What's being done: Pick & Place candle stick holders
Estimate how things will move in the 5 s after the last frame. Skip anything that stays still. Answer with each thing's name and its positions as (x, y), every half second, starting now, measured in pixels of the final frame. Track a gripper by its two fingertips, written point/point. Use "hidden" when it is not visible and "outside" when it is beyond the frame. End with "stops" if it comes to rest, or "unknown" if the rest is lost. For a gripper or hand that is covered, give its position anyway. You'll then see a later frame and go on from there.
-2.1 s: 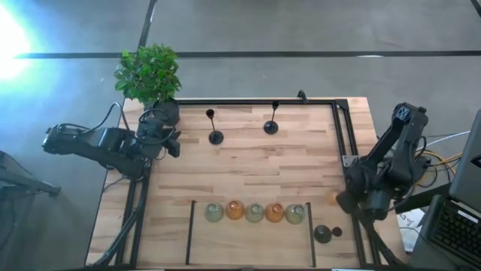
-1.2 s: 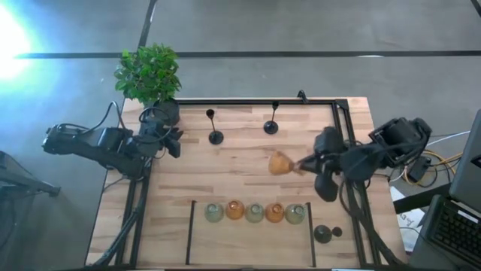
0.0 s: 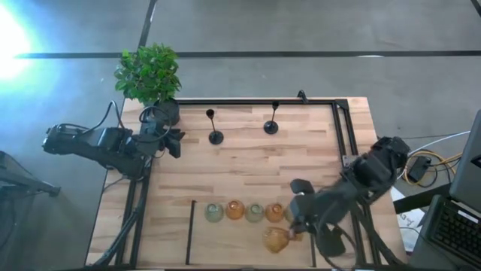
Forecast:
amber glass candle holder: (280, 239) (296, 244) (290, 244) (292, 242) (294, 241) (294, 240) hidden hidden hidden (293, 241) (293, 241)
robot's right gripper: (292, 232)/(292, 231) (309, 242)/(309, 241) (299, 244)/(300, 243) (300, 245)/(301, 244) (302, 242)/(302, 242) (301, 241)/(303, 239) (298, 239)/(303, 234) (300, 229)/(304, 225) (312, 256)/(313, 254) (300, 260)/(302, 256) (295, 256)/(300, 246)

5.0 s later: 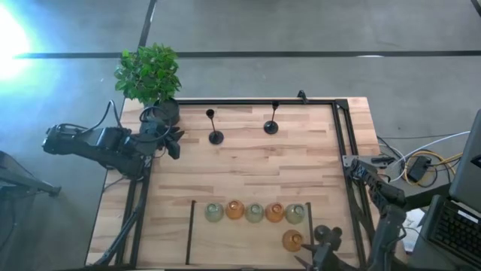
amber glass candle holder: (293, 241) (289, 237) (288, 236) (288, 236) (288, 236) (288, 236) (287, 235) (287, 234) (287, 234) (278, 236) (264, 239)
robot's right gripper: (295, 256)/(300, 246) (290, 249)/(296, 239) (293, 246)/(297, 239) (315, 235)/(316, 234) (312, 212)/(312, 211) (310, 232)/(310, 231) (299, 242)/(302, 234) (293, 241)/(298, 229) (286, 237)/(291, 226) (281, 235)/(283, 230) (261, 236)/(263, 231)

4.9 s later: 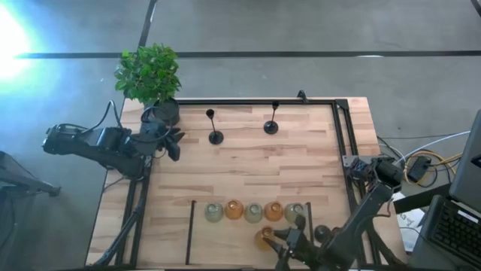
amber glass candle holder: (265, 239) (260, 240) (255, 241) stops
robot's right gripper: (263, 236)/(266, 231) (255, 246)/(257, 240) (250, 241)/(253, 236) (250, 239)/(253, 234) (251, 236)/(254, 231) (251, 238)/(255, 232) (251, 241)/(256, 232) (251, 243)/(257, 232) (252, 241)/(256, 232) (251, 243)/(256, 231) (253, 247)/(259, 235)

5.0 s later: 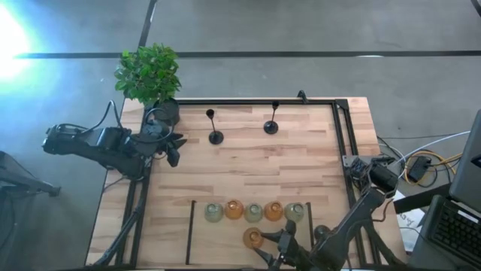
black metal candlestick holder: (214, 129) (214, 129) (214, 129) (214, 129) (214, 129) (214, 129) (214, 128) (211, 125) (200, 126) (196, 179) (200, 229)
robot's left gripper: (182, 132)/(185, 137) (182, 132)/(185, 137) (181, 130)/(185, 134) (187, 134)/(191, 138) (204, 124)/(209, 127) (209, 121)/(213, 124) (215, 114)/(220, 116) (213, 111)/(214, 111) (197, 103)/(197, 104) (195, 161)/(195, 162) (200, 233)/(199, 234)
robot's right gripper: (253, 247)/(259, 235) (259, 254)/(264, 242) (281, 246)/(283, 235) (306, 195)/(306, 195) (311, 183)/(311, 183) (316, 174)/(316, 174) (319, 168)/(319, 168) (320, 166)/(320, 166) (319, 166)/(319, 166) (317, 169)/(317, 169) (316, 169)/(316, 169)

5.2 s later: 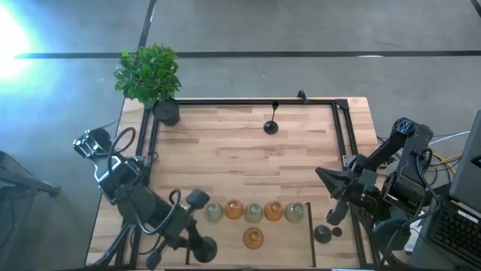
black metal candlestick holder: (201, 248) (210, 256) (213, 245) (216, 234) stops
robot's left gripper: (202, 250)/(201, 252) (208, 261)/(208, 262) (214, 245)/(214, 246) (218, 239)/(218, 240) (220, 236)/(219, 237) (222, 230)/(219, 236) (222, 227)/(219, 235) (215, 217)/(208, 231) (188, 198)/(183, 210) (171, 162)/(169, 174) (160, 124)/(163, 135)
robot's right gripper: (316, 169)/(316, 169) (318, 167)/(318, 167) (318, 167)/(318, 167) (318, 167)/(318, 167) (318, 167)/(318, 166) (318, 167)/(318, 167) (318, 167)/(318, 166) (318, 167)/(318, 167) (318, 167)/(318, 166) (305, 144)/(305, 144) (311, 126)/(311, 126)

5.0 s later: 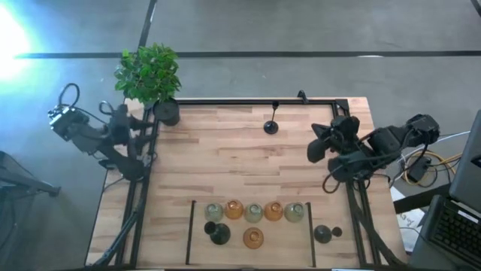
black metal candlestick holder: (272, 120) (272, 120) (272, 120) (272, 120) (272, 120) (272, 120) (279, 122) (288, 125) (291, 163) (289, 216) (286, 237)
robot's left gripper: (160, 124)/(163, 135) (154, 110)/(160, 120) (152, 108)/(159, 117) stops
robot's right gripper: (311, 126)/(311, 126) (315, 128)/(315, 128) (301, 122)/(301, 122) (284, 116)/(288, 112) (272, 119)/(278, 112) (269, 113)/(274, 109) (273, 102)/(273, 102) (296, 106)/(296, 106) (290, 150)/(290, 150) (292, 216)/(292, 216) (288, 240)/(288, 240)

